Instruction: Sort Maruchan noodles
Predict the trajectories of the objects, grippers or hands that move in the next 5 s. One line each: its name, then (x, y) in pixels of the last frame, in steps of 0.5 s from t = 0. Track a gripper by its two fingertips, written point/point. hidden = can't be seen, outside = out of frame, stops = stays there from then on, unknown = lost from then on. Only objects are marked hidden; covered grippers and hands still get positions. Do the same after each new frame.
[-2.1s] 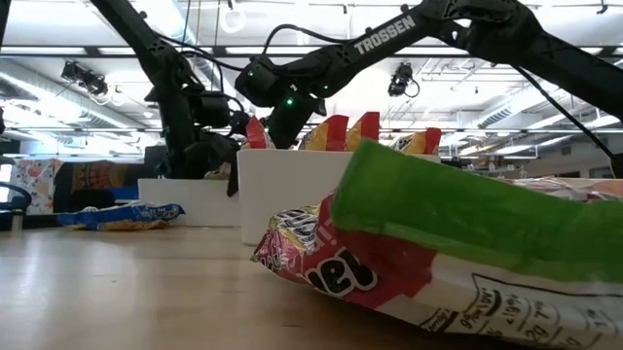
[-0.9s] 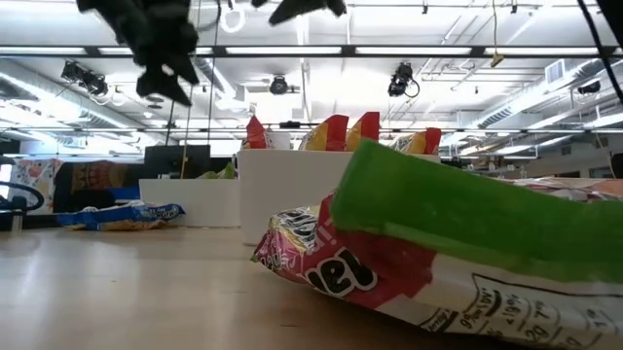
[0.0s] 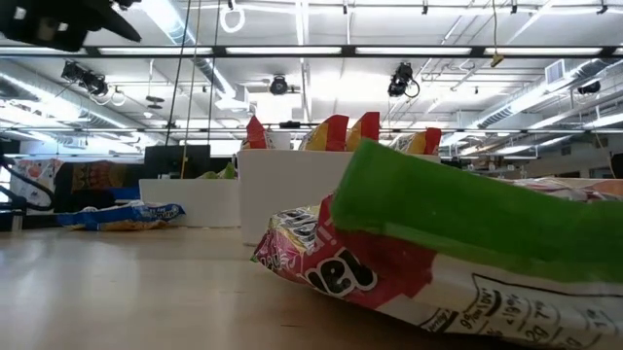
green and pink lime ramen packet: (467, 248) (467, 248) (467, 248) (467, 248) (487, 245) (501, 243) (521, 258) (511, 165) (297, 112) (185, 73) (105, 102)
robot's left gripper: (137, 38)/outside (187, 58)/outside (149, 136)/(272, 26) (212, 219)/(321, 134) (288, 313)/(417, 211) (359, 274)/(412, 230) (386, 286)/(394, 280) (407, 98)/(407, 97) outside outside (101, 46)/(101, 46)

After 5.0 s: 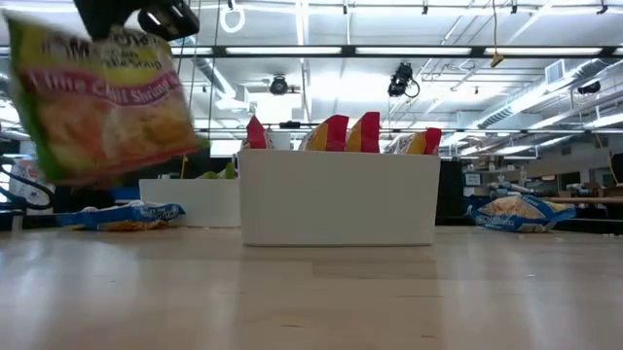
green and pink lime ramen packet: (105, 102) (154, 124) (163, 133) (172, 141) (193, 163) (216, 169) (213, 164) (209, 161) (183, 165) (159, 173) (164, 174)
white bin with green packets: (206, 202) (206, 202) (206, 202) (206, 202) (206, 202) (206, 202) (206, 202) (206, 202) (202, 202) (184, 202) (179, 202)
robot's left gripper: (101, 46)/(101, 46) (151, 89)/(151, 89) (182, 100)/(182, 100) (177, 114)/(177, 114) (191, 144)/(190, 144) (243, 145)/(242, 146) (224, 142)/(224, 142) (206, 138)/(206, 138) (178, 152)/(178, 152) (140, 152)/(140, 152) (170, 147)/(166, 148)
robot's right gripper: outside outside outside outside (335, 14)/(337, 17) (371, 1)/(373, 4) (376, 2)/(378, 6) (377, 4)/(381, 9) (391, 10)/(393, 15) (393, 11)/(395, 16) (386, 16)/(394, 22)

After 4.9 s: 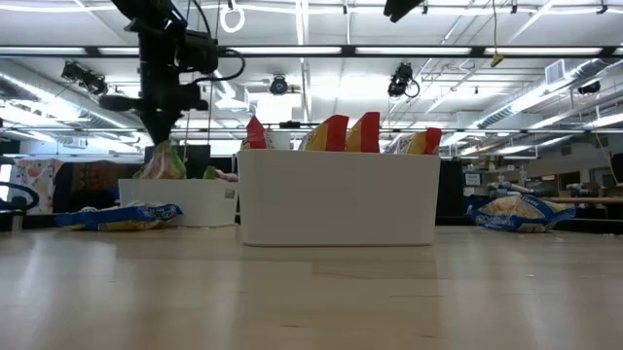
green and pink lime ramen packet: (163, 173) (167, 176) (169, 178) (171, 181) (179, 190) (184, 177) (163, 175) (169, 185) (177, 191) (180, 191) (183, 191)
white bin with green packets: (179, 202) (179, 202) (179, 202) (179, 202) (176, 202) (183, 202) (185, 202) (190, 203) (195, 203) stops
blue soy sauce ramen packet: (118, 216) (118, 216) (118, 216) (117, 216) (113, 217) (106, 217) (104, 217) (104, 217) (104, 217) (98, 217) (91, 217)
robot's left gripper: (162, 148)/(158, 148) (169, 133)/(168, 136) (172, 140)/(201, 134) (150, 175)/(180, 173) (155, 191)/(182, 190) (176, 165)/(180, 164) (182, 161)/(183, 161) (168, 178)/(170, 178) (186, 191)/(187, 191) (186, 196)/(187, 195) (189, 192)/(190, 191)
robot's right gripper: (386, 15)/(393, 20) (378, 21)/(385, 24) (368, 36)/(375, 41) (348, 45)/(352, 54) (346, 48)/(349, 57) (343, 46)/(347, 54) (335, 34)/(341, 44) (321, 3)/(332, 16) (321, 14)/(334, 27) (247, 131)/(264, 138) (211, 189)/(229, 194)

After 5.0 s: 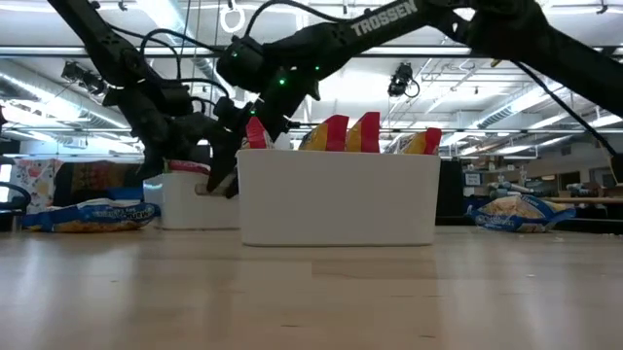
green and pink lime ramen packet: (183, 191) (185, 192) (193, 192) (186, 190) (187, 190) (195, 190) (196, 191) (195, 191) (200, 191) (207, 192) (208, 192)
white bin with green packets: (197, 201) (192, 201) (193, 199) (193, 201) (196, 201) (203, 202) (203, 202) (201, 202) (202, 202) (209, 202) (210, 202)
blue soy sauce ramen packet: (91, 217) (91, 217) (79, 217) stops
robot's left gripper: (189, 192)/(190, 191) (190, 191)/(190, 190) (195, 183)/(202, 170) (171, 170)/(178, 164) (153, 172)/(152, 173) (166, 186)/(162, 190) (187, 157)/(179, 156) (173, 197)/(163, 198) (185, 206)/(177, 208) (195, 199)/(186, 204) (196, 173)/(189, 177)
robot's right gripper: (211, 189)/(229, 194) (228, 193)/(243, 197) (251, 187)/(266, 189) (245, 175)/(260, 178) (246, 176)/(261, 179) (251, 204)/(261, 204) (250, 211)/(259, 212) (241, 206)/(250, 207) (240, 203)/(250, 204) (261, 194)/(271, 196) (315, 114)/(323, 120)

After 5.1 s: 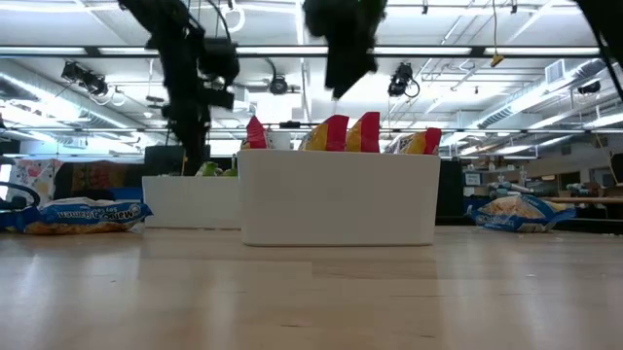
green and pink lime ramen packet: hidden hidden hidden (589, 227) (587, 228) (584, 229) (576, 229) (543, 228) (523, 227) (523, 227) (506, 227)
robot's left gripper: (203, 161)/(198, 163) (249, 60)/(250, 42) (272, 1)/outside outside (226, 1)/outside outside outside outside outside outside outside
robot's right gripper: (327, 90)/(335, 99) (497, 25)/(492, 50) outside outside outside outside outside outside (589, 170)/outside (537, 204)/(592, 252) (531, 219)/(569, 251)

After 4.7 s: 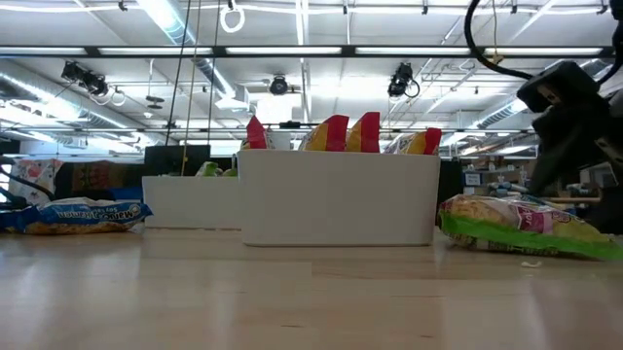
green and pink lime ramen packet: (523, 227) (494, 227) (438, 158) (381, 90) (320, 92) (298, 105) (300, 106) (292, 109) (249, 108) (204, 117) (194, 146)
white bin with red and yellow packets: (338, 198) (333, 198) (312, 198) (291, 198) stops
robot's left gripper: outside (228, 12)/outside (240, 61)/(238, 39) (229, 80)/(230, 66) (217, 88)/(218, 75) (258, 75)/(261, 49) (299, 96)/(304, 72) (305, 94)/(304, 85) (254, 94)/(252, 91) (219, 99)/(214, 95) (210, 145)/(204, 141)
robot's right gripper: (525, 198)/(571, 241) (510, 229)/(541, 256) (467, 208)/(468, 208) (401, 83)/(401, 83) (334, 89)/(334, 90) (318, 97)/(318, 97) (319, 97)/(319, 97) (309, 92)/(309, 91) (337, 41)/(340, 42) (365, 37)/(369, 42) (374, 42)/(377, 47)

